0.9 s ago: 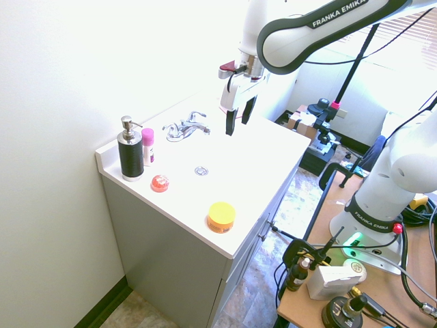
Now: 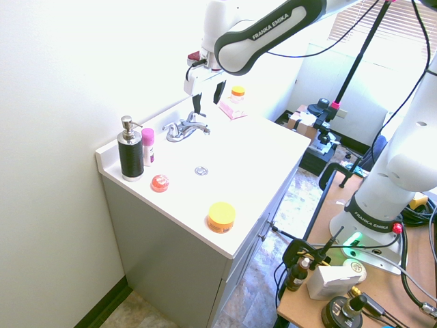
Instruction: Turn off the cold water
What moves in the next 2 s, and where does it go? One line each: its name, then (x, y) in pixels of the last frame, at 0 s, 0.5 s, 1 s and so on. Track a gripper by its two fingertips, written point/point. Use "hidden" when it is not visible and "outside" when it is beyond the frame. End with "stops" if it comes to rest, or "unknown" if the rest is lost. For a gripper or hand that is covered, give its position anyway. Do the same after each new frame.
robot gripper: (198, 113)/(216, 104) (199, 116)/(216, 106) (204, 115)/(221, 105) (207, 115)/(223, 104) (204, 110)/(221, 100)

